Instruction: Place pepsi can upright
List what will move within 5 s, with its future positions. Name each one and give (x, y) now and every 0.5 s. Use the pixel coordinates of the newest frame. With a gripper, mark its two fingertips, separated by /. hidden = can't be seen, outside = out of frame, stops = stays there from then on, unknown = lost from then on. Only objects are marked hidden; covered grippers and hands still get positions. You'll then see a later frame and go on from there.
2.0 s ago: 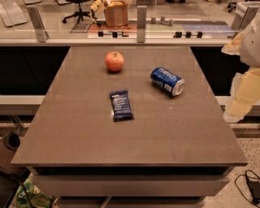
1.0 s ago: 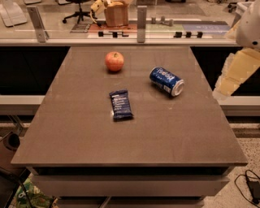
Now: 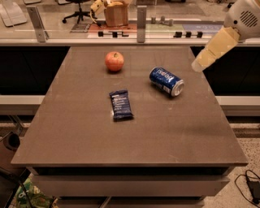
robot gripper: (197, 67)/(232, 33) (185, 63)/(225, 36) (173, 61)/(213, 36) (162, 62)/(198, 39) (156, 67)/(190, 45) (153, 74)/(186, 52) (151, 81)/(183, 59) (153, 80)/(185, 59) (157, 77)/(191, 61) (156, 76)/(192, 63) (152, 76)/(187, 63)

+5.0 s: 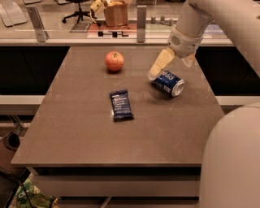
blue pepsi can: (167, 82) (167, 82) (167, 82) (166, 82) (165, 82) (164, 83) (163, 83) (170, 83) (180, 79) (192, 73) (204, 67)
robot gripper: (152, 76)/(187, 63) (150, 80)/(182, 66) (148, 83)/(177, 69) (148, 85)/(172, 72) (150, 84)/(169, 72) (151, 83)/(167, 72) (150, 84)/(167, 73) (156, 83)/(174, 72) (166, 79)/(182, 68) (177, 72)/(190, 62) (188, 65)/(199, 55)

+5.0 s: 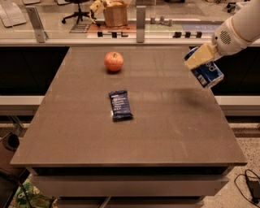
blue pepsi can: (204, 67) (212, 58) (215, 49) (210, 42) (200, 37) (188, 37) (176, 37) (165, 45) (158, 52) (154, 59) (151, 67)
robot gripper: (188, 65)/(199, 55) (196, 55)/(205, 46) (199, 46)/(206, 38) (195, 39)/(202, 31) (186, 34)/(193, 26) (176, 33)/(182, 26) (165, 33)/(171, 26) (155, 40)/(159, 34) (149, 46)/(153, 41) (145, 53)/(148, 48) (143, 60)/(146, 55)

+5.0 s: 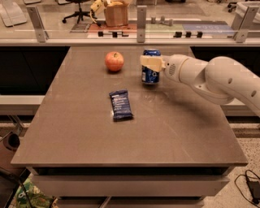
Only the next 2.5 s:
blue pepsi can: (151, 67) (150, 67) (151, 67) (151, 65) (154, 62) (150, 61)

